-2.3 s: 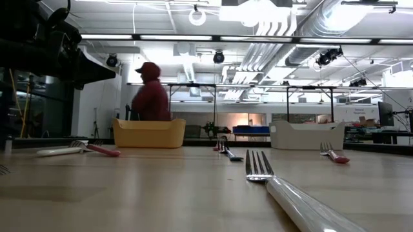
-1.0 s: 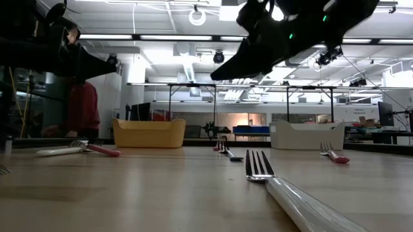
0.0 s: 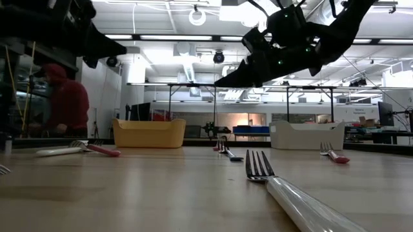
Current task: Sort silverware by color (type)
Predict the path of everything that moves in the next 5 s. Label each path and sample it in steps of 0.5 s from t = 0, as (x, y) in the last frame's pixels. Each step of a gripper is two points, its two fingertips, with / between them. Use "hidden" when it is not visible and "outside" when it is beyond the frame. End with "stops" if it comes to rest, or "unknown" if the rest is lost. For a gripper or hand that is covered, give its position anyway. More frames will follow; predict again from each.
white-handled fork: (1, 169) (1, 169) (1, 169) (1, 169) (1, 169) (4, 164) hidden hidden hidden (145, 116) hidden
robot's left gripper: (127, 51)/(127, 51) (104, 71)/(104, 71) outside outside outside outside outside (94, 90)/(95, 89) (130, 101)/(131, 101) (142, 117)/(142, 117) (142, 134)/(142, 134)

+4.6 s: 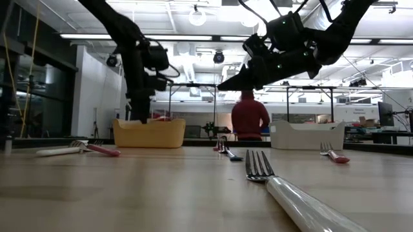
pink-handled fork: (94, 148) (94, 148) (94, 148) (94, 148) (94, 148) (94, 148) (94, 148) (94, 148) (96, 148) (101, 148) (104, 148)
robot's left gripper: (143, 121)/(144, 122) (141, 135)/(142, 135) (146, 127)/(148, 129) (148, 115)/(148, 115) (161, 93)/(161, 93) (161, 94)/(161, 94) (138, 119)/(138, 119) (104, 125)/(101, 124) (98, 142)/(90, 143) (107, 145)/(98, 149) (105, 141)/(99, 143)
robot's right gripper: (217, 88)/(217, 88) (218, 91)/(218, 91) (218, 91)/(218, 91) (220, 94)/(220, 94) (224, 102)/(224, 102) (229, 115)/(229, 115) (228, 113)/(229, 114) (232, 106)/(231, 108) (238, 99)/(236, 100) stops

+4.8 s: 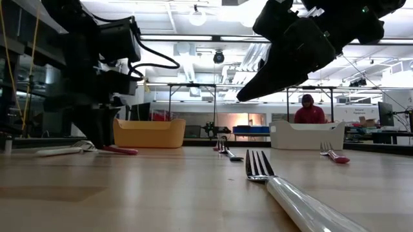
pink-handled fork: (105, 148) (102, 148) (100, 148) (101, 144) (112, 129) (123, 107) (129, 101) (130, 100) (140, 102) (187, 103) (267, 97)
robot's left gripper: (106, 145)/(100, 148) (106, 138)/(98, 141) (106, 140)/(99, 142) (98, 151)/(93, 153) (116, 129)/(115, 129) (138, 104)/(138, 101) (140, 103)/(140, 100) (140, 103)/(140, 100) (146, 109)/(146, 102) (160, 69)/(159, 63) (156, 56)/(154, 48)
robot's right gripper: (237, 98)/(236, 100) (237, 98)/(236, 100) (237, 98)/(236, 100) (237, 98)/(235, 99) (235, 96)/(234, 98) (202, 86)/(205, 80) (173, 97)/(174, 86) (171, 103)/(172, 101) (175, 106)/(175, 105) (212, 135)/(212, 134) (295, 100)/(295, 99)

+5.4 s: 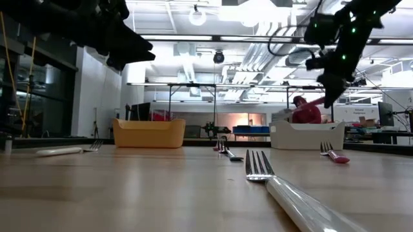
pink-handled fork: (301, 108) (307, 122) (313, 131) (313, 131) (313, 131) (313, 131) (313, 131) (313, 131) (308, 129) (300, 126) (304, 130)
robot's left gripper: (154, 57)/(152, 49) (154, 58)/(152, 49) (153, 60)/(151, 52) (150, 82)/(150, 78) (153, 90)/(152, 87) stops
robot's right gripper: (326, 108)/(326, 108) (329, 123)/(329, 123) (328, 126)/(330, 123) (321, 111)/(321, 110) (328, 114)/(330, 113) (332, 125)/(335, 123) (329, 124)/(331, 123) (329, 124)/(333, 123) (328, 129)/(329, 129) (323, 123)/(324, 123) (318, 122)/(321, 120)

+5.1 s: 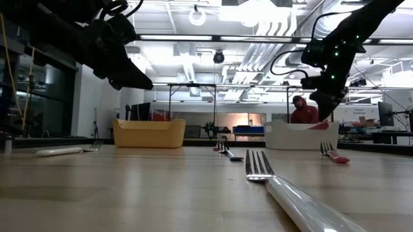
robot's right gripper: (320, 122)/(323, 119) (321, 118)/(321, 118) (321, 119)/(321, 119) (322, 121)/(323, 120) (323, 123)/(326, 120) (326, 126)/(328, 122) (318, 124)/(321, 121) (311, 119)/(312, 118) (313, 125)/(316, 124) (317, 130)/(321, 129) (315, 121)/(316, 121)

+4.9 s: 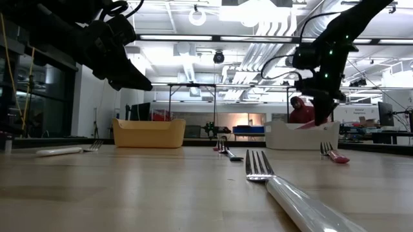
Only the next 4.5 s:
pink-handled fork: (301, 128) (294, 117) (297, 122) (300, 127) (303, 133) (302, 133) (302, 134) (301, 129) (300, 122) (300, 120)
robot's right gripper: (317, 126)/(318, 125) (316, 112)/(317, 113) (315, 116)/(319, 118) (316, 116)/(319, 116) (307, 123)/(310, 122) (302, 135)/(306, 134) (307, 138)/(308, 137) (299, 118)/(299, 118) (298, 123)/(298, 123) (300, 124)/(300, 123)

